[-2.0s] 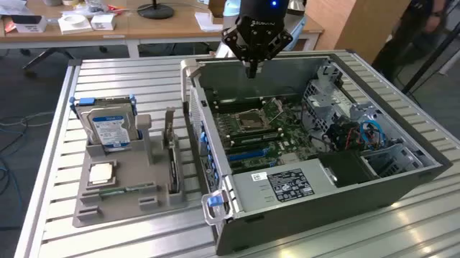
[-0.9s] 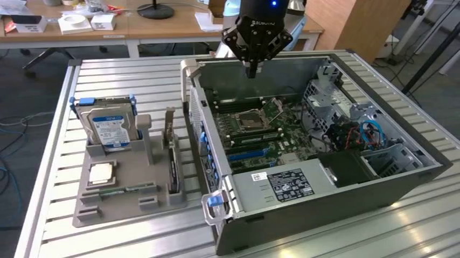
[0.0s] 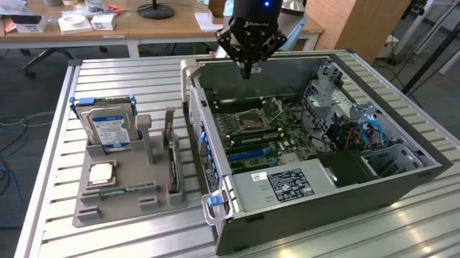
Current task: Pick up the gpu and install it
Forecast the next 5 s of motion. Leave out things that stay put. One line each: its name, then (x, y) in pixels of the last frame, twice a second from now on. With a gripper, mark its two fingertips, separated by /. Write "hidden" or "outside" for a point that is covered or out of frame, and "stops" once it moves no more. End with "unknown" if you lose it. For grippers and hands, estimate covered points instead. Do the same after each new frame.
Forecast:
black two-finger gripper: (244, 78)/(248, 78) (239, 79)/(244, 79) (234, 79)/(238, 79) (228, 80)/(233, 80) (223, 80)/(227, 80) (216, 81)/(221, 81) (209, 82)/(213, 82) (201, 82)/(206, 82) (193, 83)/(197, 83) (187, 84)/(191, 84) (179, 85)/(183, 85)

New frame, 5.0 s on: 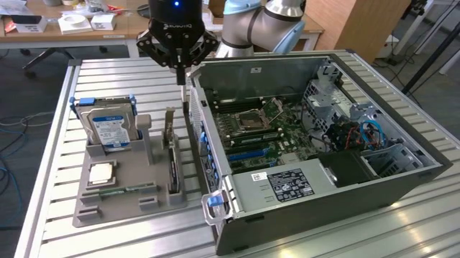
black two-finger gripper: (179, 85)/(183, 85) (177, 85)/(181, 85) (175, 86)/(180, 86) (175, 87)/(180, 87) (175, 88)/(180, 88) (176, 89)/(180, 89) (176, 91)/(180, 91) (176, 92)/(180, 92) (176, 92)/(180, 92) stops

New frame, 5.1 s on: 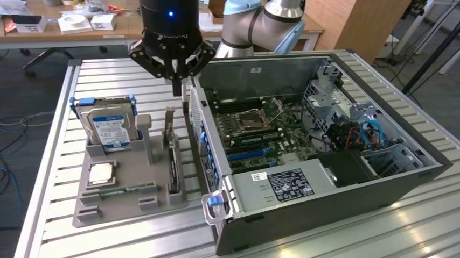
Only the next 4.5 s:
black two-finger gripper: (175, 96)/(180, 96) (174, 99)/(179, 99) (174, 102)/(179, 102) (173, 106)/(178, 106) (173, 108)/(178, 108) (173, 110)/(178, 110) (172, 111)/(178, 111) (172, 111)/(178, 111) (172, 111)/(178, 111) (169, 112)/(181, 111)

